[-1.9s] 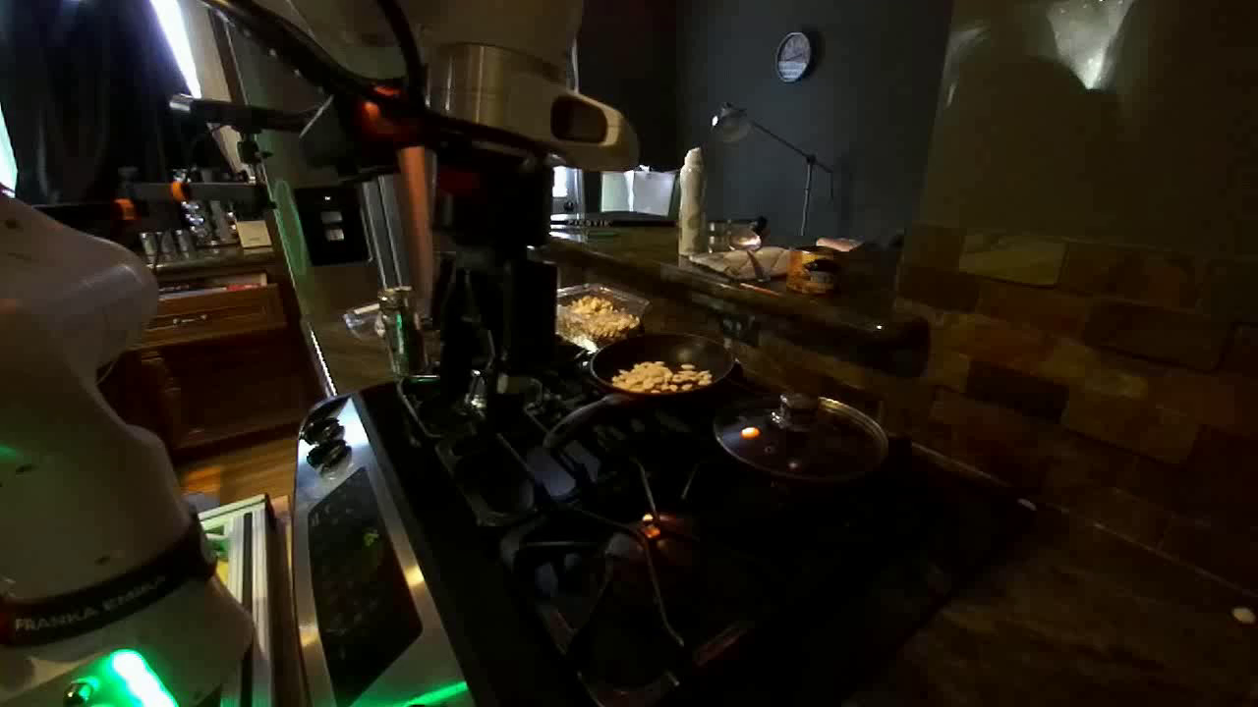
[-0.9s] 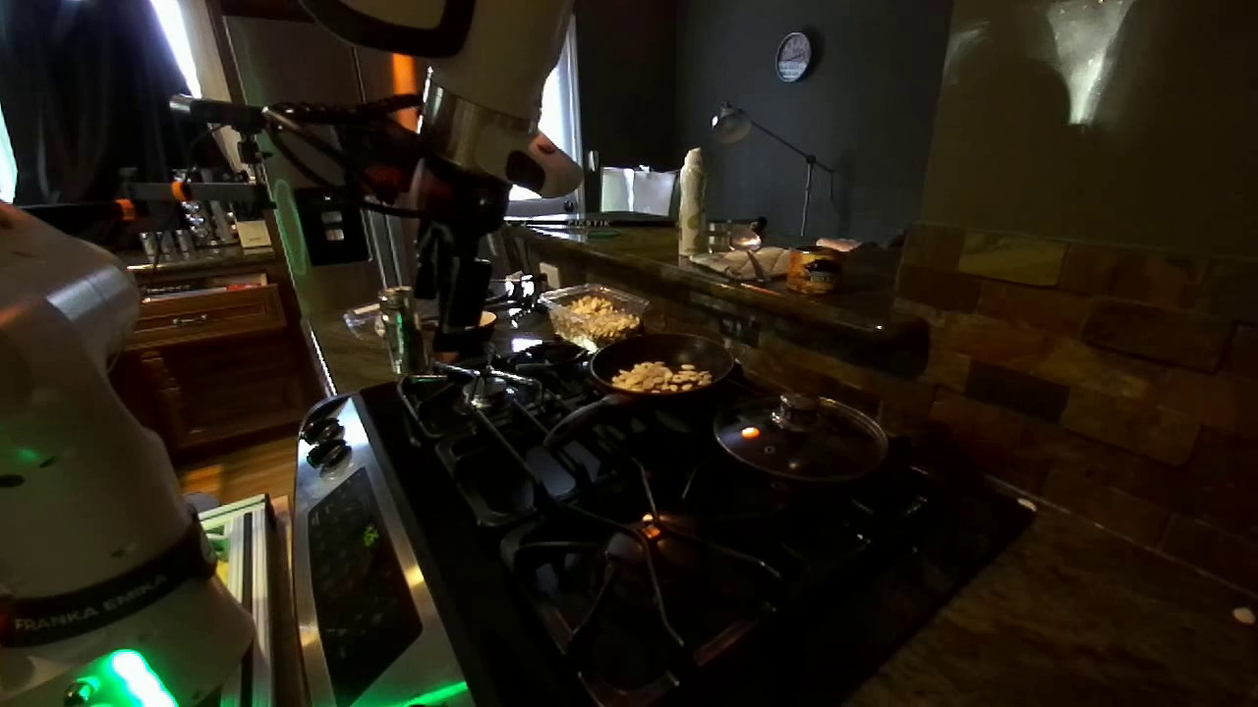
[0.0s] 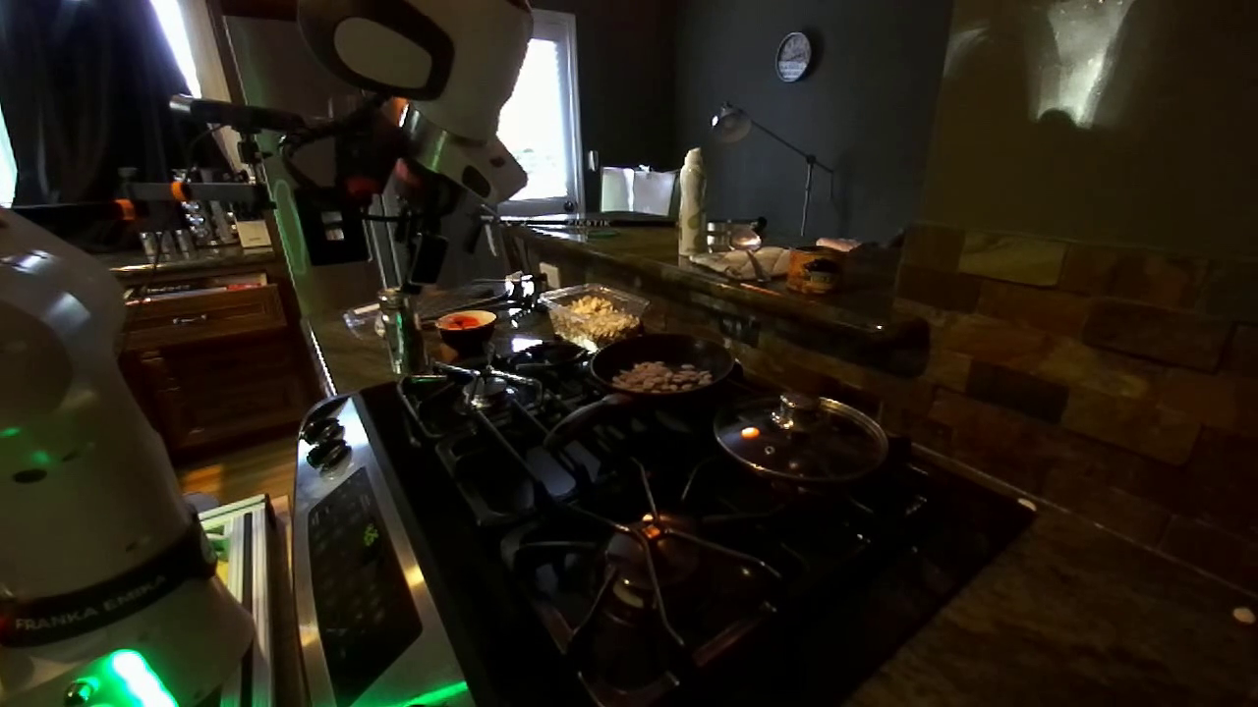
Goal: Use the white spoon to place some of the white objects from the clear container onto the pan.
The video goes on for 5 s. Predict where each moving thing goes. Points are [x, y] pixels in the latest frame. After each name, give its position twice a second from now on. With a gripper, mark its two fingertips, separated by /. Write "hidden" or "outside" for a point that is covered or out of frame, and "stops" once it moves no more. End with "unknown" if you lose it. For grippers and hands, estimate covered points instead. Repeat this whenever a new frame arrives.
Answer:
gripper: [410, 293]/[402, 246] [393, 285]/[384, 236] [379, 298]/[366, 249] [423, 301]/[415, 256] [428, 313]/[422, 269] [428, 314]/[421, 270] [433, 309]/[425, 265] [433, 313]/[426, 269] [436, 319]/[423, 277] [442, 334]/[429, 292] [466, 339]/[457, 299]

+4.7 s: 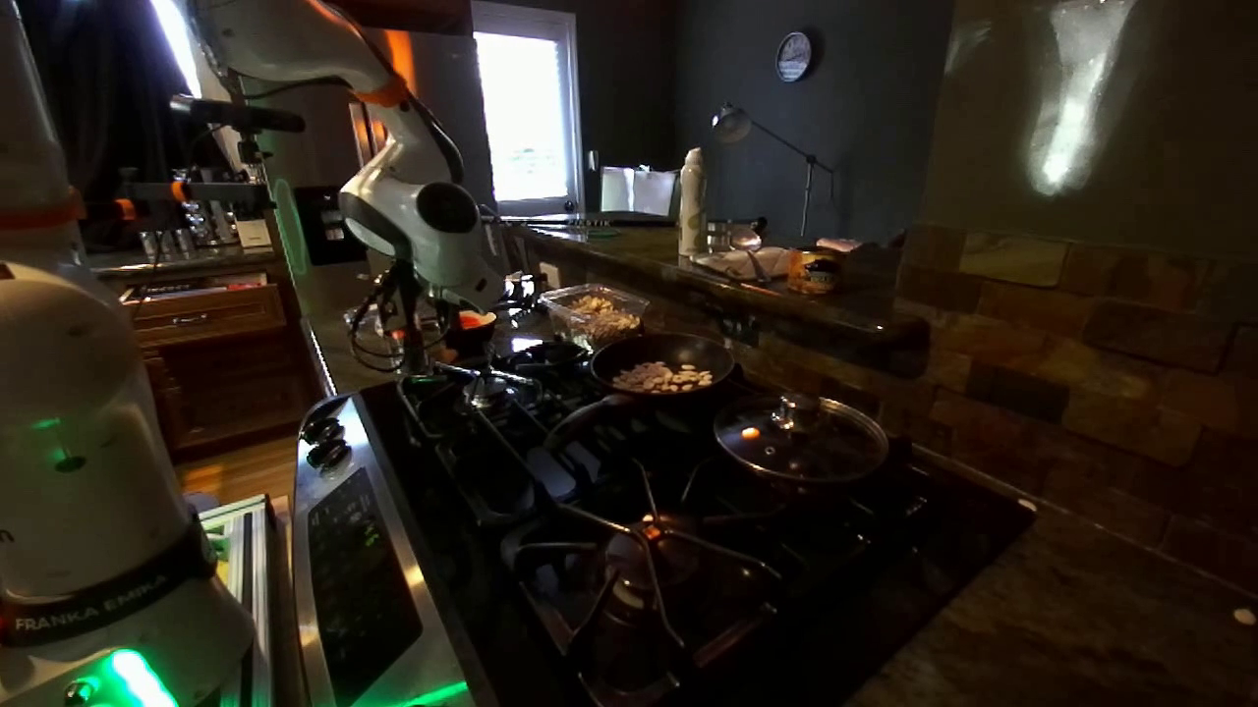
white spoon: hidden hidden hidden hidden [430, 322] [430, 322] [430, 322] hidden hidden hidden [448, 298]
gripper: [449, 340]/[438, 297] [468, 335]/[461, 300] [466, 335]/[461, 308] [455, 330]/[451, 304] [436, 322]/[433, 301] [435, 328]/[430, 303] [440, 331]/[437, 310] [452, 330]/[449, 309] [457, 328]/[455, 318] [460, 316]/[460, 314] [472, 297]/[471, 295]

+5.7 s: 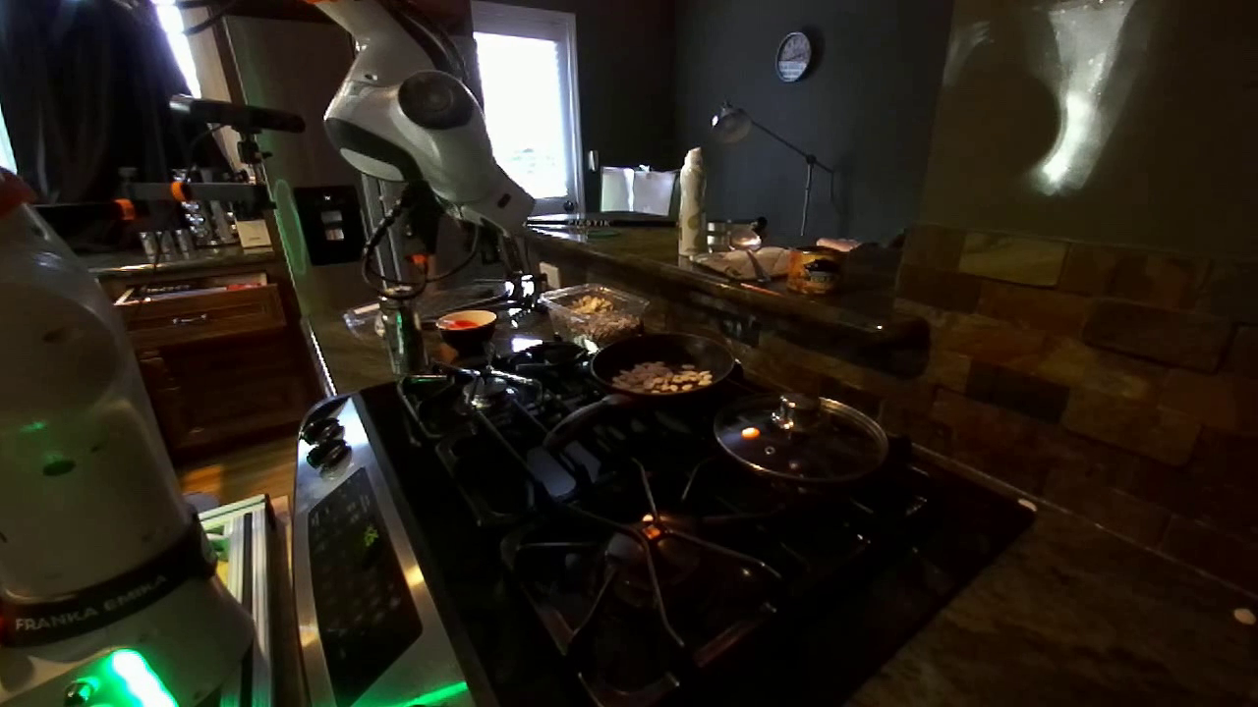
white spoon: [478, 267] [499, 266] [520, 266] [541, 266] [559, 270] [563, 282] [550, 304] [552, 306] [557, 307] [561, 311] [567, 317]
gripper: [493, 253]/[492, 251] [535, 250]/[535, 249] [567, 256]/[567, 254] [570, 264]/[570, 263] [594, 270]/[593, 269] [595, 281]/[593, 279] [566, 295]/[565, 294] [568, 299]/[567, 297] [569, 304]/[568, 303] [572, 310]/[572, 308] [573, 313]/[573, 311]

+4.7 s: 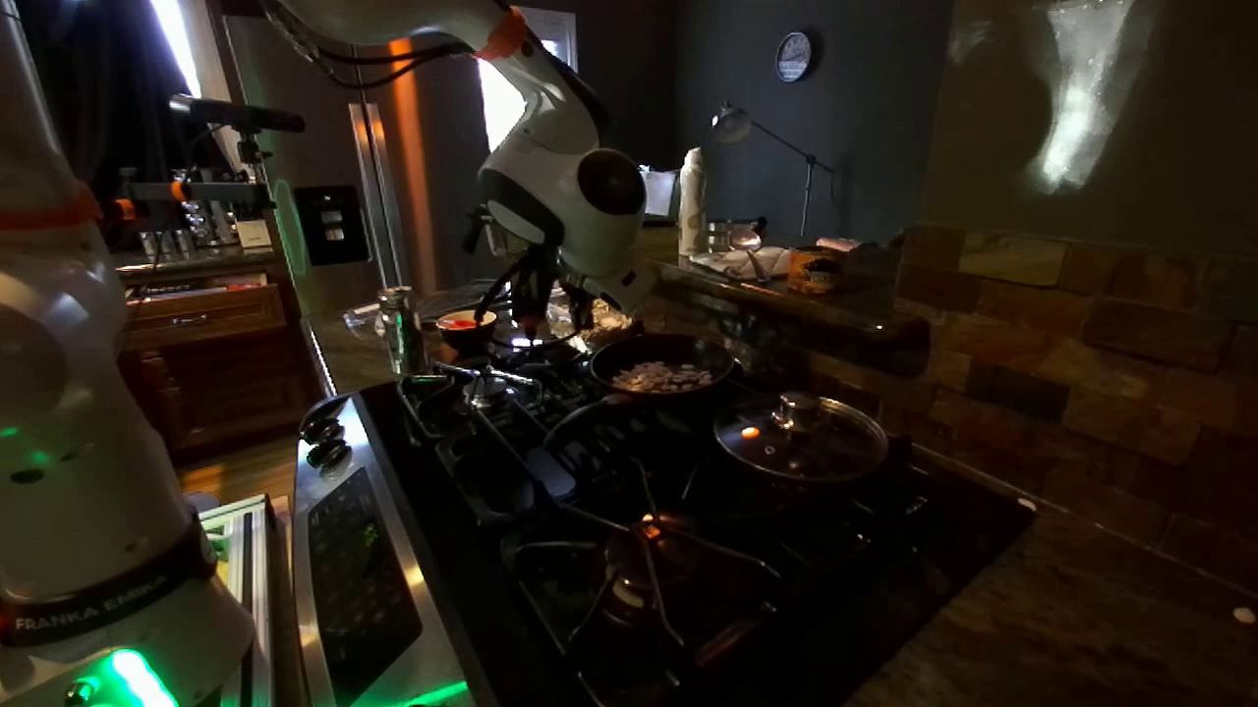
gripper: [573, 311]/[573, 310] [575, 313]/[575, 311] [579, 306]/[579, 304] [579, 299]/[579, 297] [583, 293]/[582, 291] [578, 284]/[578, 282] [580, 284]/[580, 282] [596, 272]/[596, 269] [610, 264]/[610, 262] [618, 295]/[618, 292] [649, 323]/[648, 320]

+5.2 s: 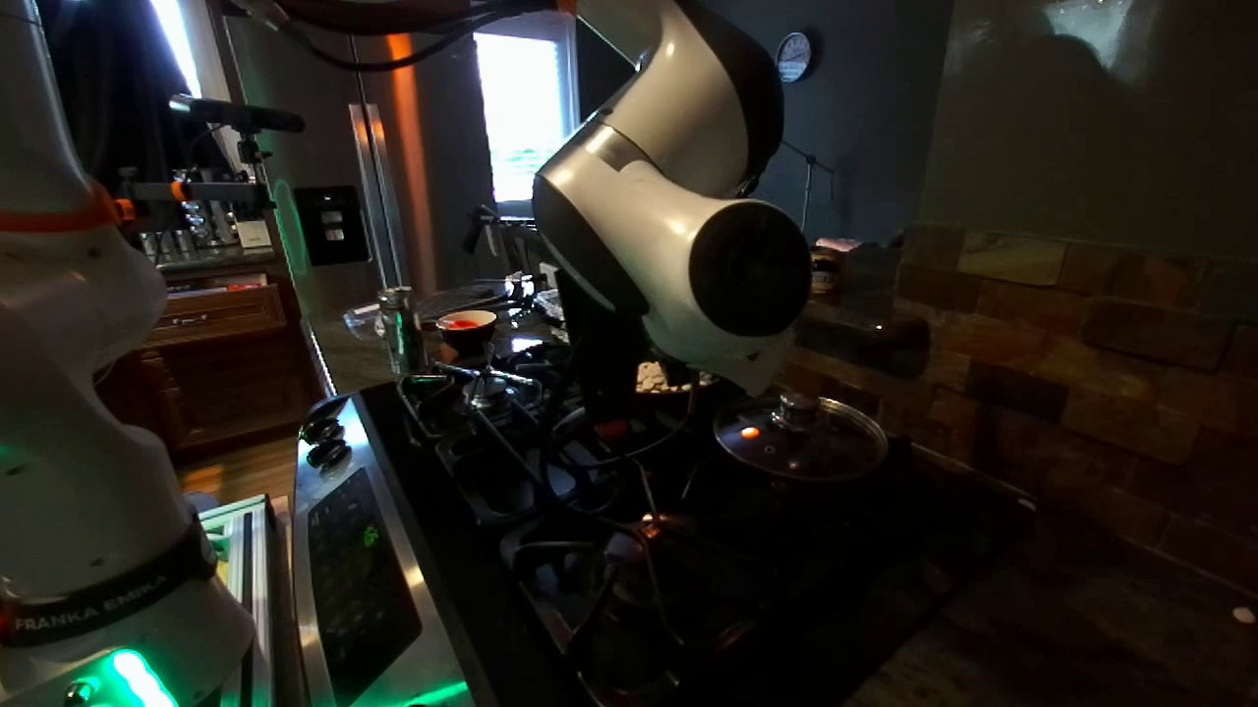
white spoon: hidden hidden hidden hidden hidden [550, 308] [542, 307] [564, 297] [594, 304] [586, 314] [588, 314]
gripper: [653, 336]/[652, 333] [669, 326]/[668, 324] [671, 318]/[669, 316] [662, 288]/[661, 287] [595, 266]/[593, 263] [557, 267]/[555, 265] [547, 278]/[546, 276] [585, 278]/[584, 277] [599, 299]/[597, 297] [575, 302]/[574, 301] [567, 302]/[566, 300]

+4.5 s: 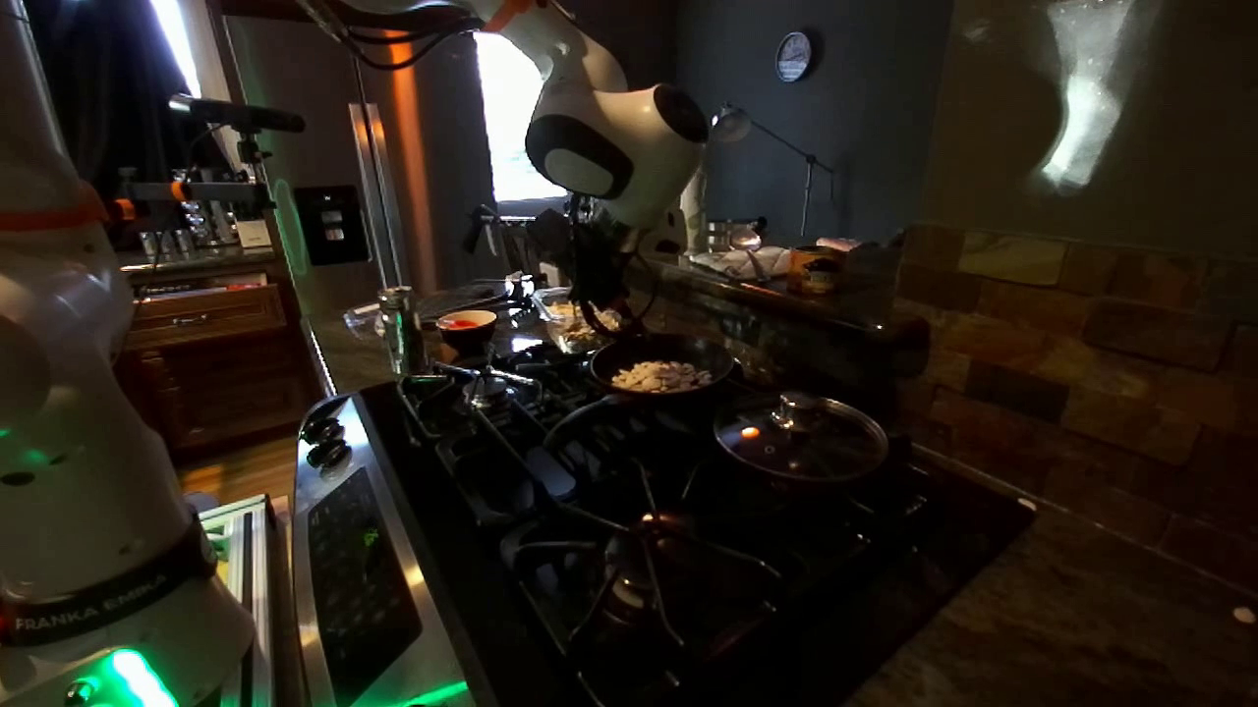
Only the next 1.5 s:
gripper: [574, 302]/[572, 301] [568, 302]/[567, 301] [584, 311]/[575, 302] [641, 316]/[608, 289]

